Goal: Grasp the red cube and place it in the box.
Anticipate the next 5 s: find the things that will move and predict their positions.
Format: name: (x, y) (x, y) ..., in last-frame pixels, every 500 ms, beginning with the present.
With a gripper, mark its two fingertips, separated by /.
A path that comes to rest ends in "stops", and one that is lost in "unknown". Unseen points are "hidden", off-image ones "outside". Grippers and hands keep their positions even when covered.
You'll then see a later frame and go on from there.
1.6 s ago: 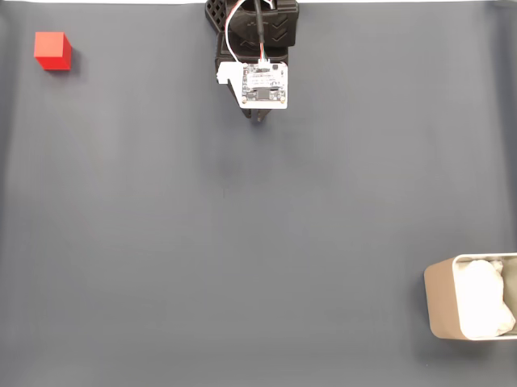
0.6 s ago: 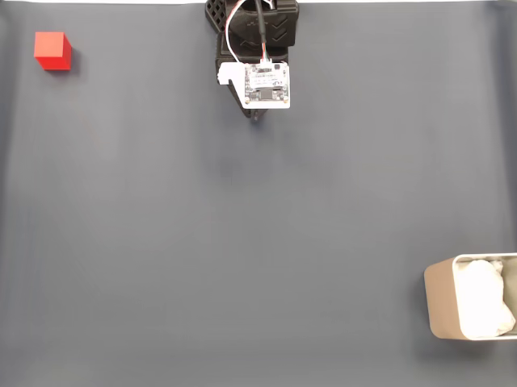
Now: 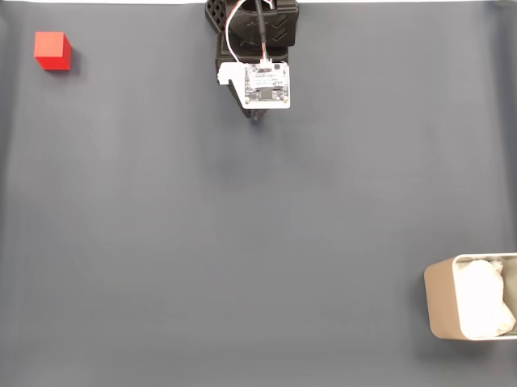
black robot gripper: (249, 117)/(256, 119) (249, 117)/(259, 118) (246, 121)/(259, 121) (230, 136)/(243, 138) (162, 127)/(173, 132) (95, 89)/(102, 97) (48, 44)/(52, 53) (34, 15)/(36, 24) outside outside (29, 8)/(32, 13)

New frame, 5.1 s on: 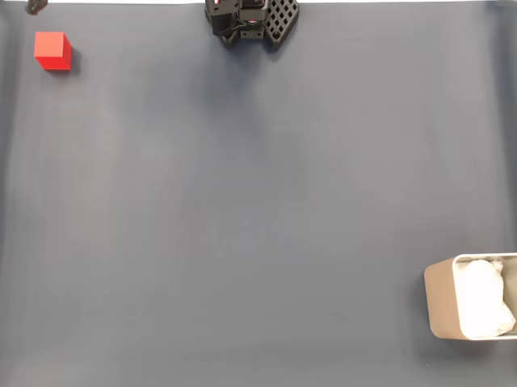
black robot gripper: (29, 8)/(32, 13) (33, 22)/(36, 27) (41, 32)/(39, 44) (52, 37)/(45, 62) (60, 40)/(52, 73) (63, 44)/(55, 79) (65, 47)/(56, 84) (65, 49)/(57, 88) (63, 51)/(55, 94) (62, 53)/(54, 98) (61, 54)/(54, 93)

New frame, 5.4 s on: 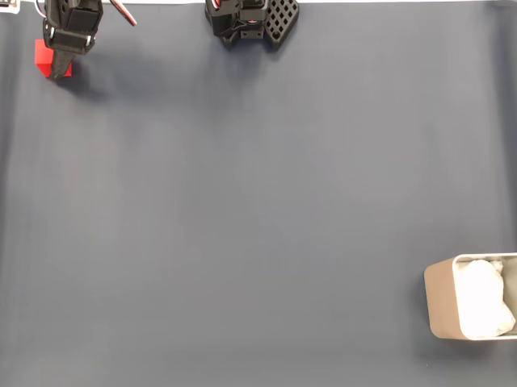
red cube: (53, 58) (48, 59) (44, 61) (17, 94) (38, 143) (100, 191) (164, 232) (237, 242) (314, 243) (389, 249) (436, 262)
black robot gripper: (61, 54)/(54, 78) (56, 55)/(48, 80) (52, 57)/(44, 82) (23, 94)/(23, 118) (38, 145)/(52, 168) (92, 190)/(121, 211) (148, 231)/(190, 248) (216, 244)/(264, 253) (290, 248)/(341, 247) (366, 259)/(412, 243) (412, 274)/(456, 253)

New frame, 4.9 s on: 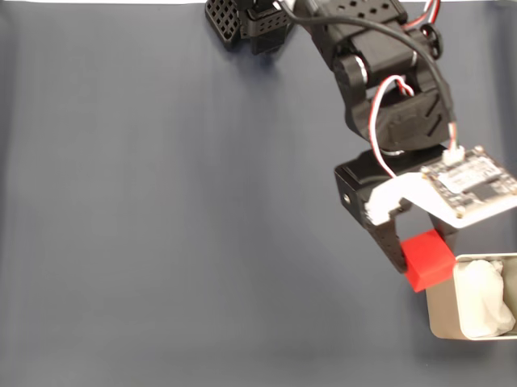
red cube: (428, 260) (467, 270) (499, 282) (512, 287) (514, 285) (515, 285) (515, 288) (483, 303) (473, 305) stops
black robot gripper: (404, 272)/(448, 252) (443, 283)/(485, 259) (477, 297)/(509, 271) (491, 303)/(515, 275) (495, 299)/(515, 272) (497, 299)/(515, 272) (497, 302)/(515, 275) (498, 303)/(515, 265) (500, 305)/(515, 261) (502, 306)/(515, 262) (497, 309)/(515, 277)

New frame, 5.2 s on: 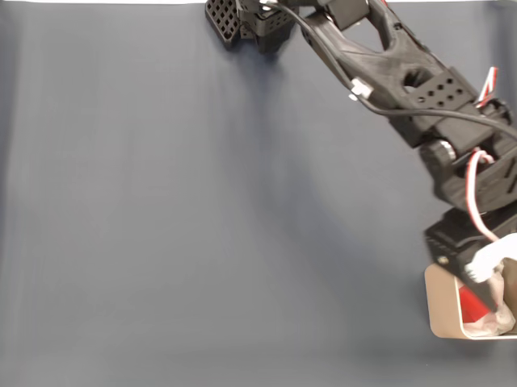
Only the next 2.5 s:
black robot gripper: (494, 311)/(515, 287) (300, 307)/(312, 307) (263, 183)/(274, 184) (250, 127)/(259, 130) (248, 117)/(255, 120) (248, 117)/(255, 120)

